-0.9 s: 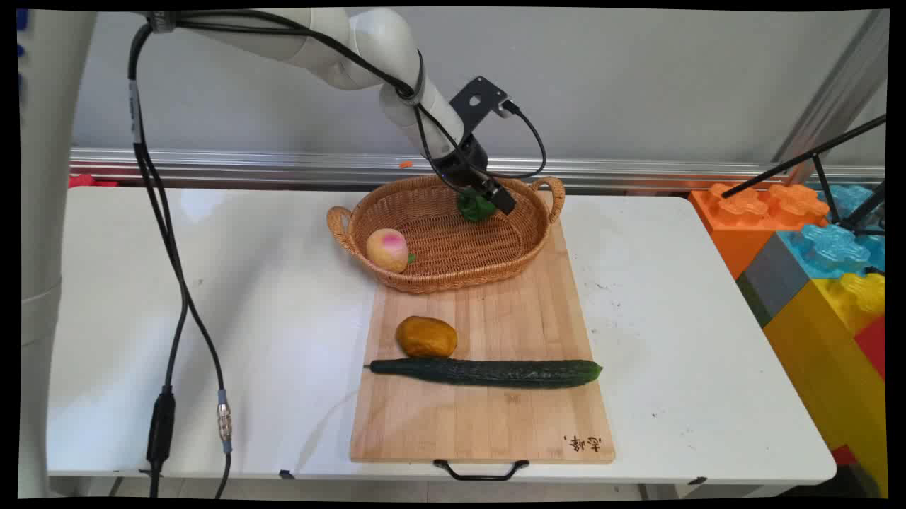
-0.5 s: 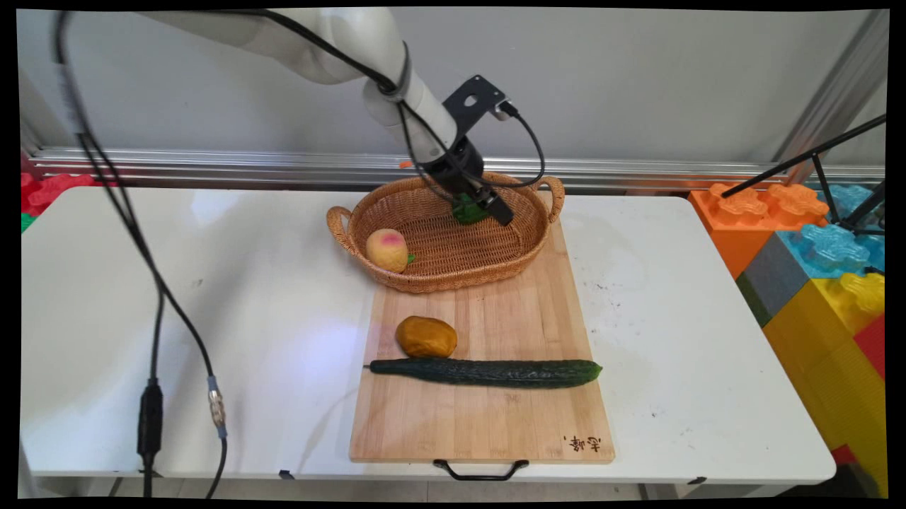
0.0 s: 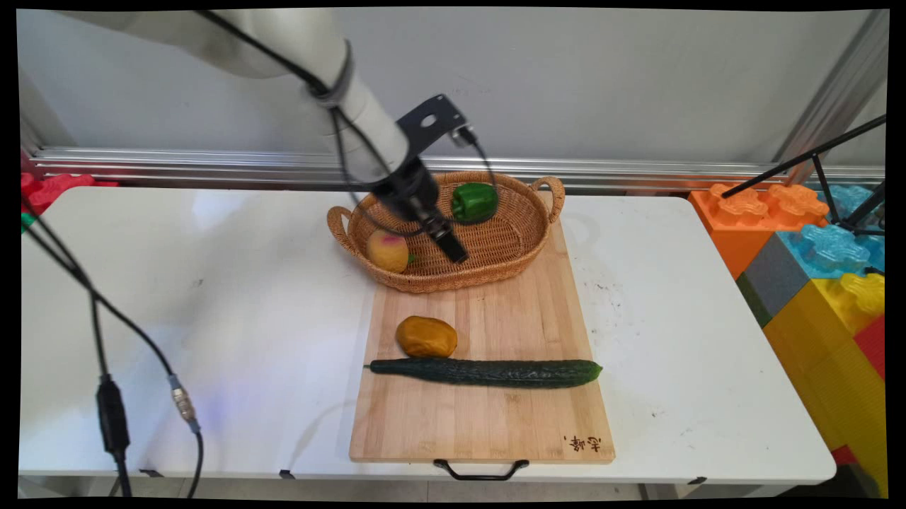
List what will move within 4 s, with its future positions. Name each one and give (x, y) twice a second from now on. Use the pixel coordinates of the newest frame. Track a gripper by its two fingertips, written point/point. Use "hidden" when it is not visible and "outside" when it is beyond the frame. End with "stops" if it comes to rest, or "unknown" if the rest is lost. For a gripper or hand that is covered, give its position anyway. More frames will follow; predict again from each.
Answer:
yellow-brown potato: (426, 336) (426, 336) (426, 336) (426, 336) (426, 336) (429, 336) (443, 327) (471, 283) (503, 227)
robot gripper: (462, 260)/(456, 243) (414, 296)/(429, 293) (388, 325)/(409, 322) (395, 341)/(414, 330) (412, 352)/(425, 313) (425, 352)/(431, 315) (445, 342)/(445, 306) (477, 297)/(471, 265) (513, 238)/(501, 211)

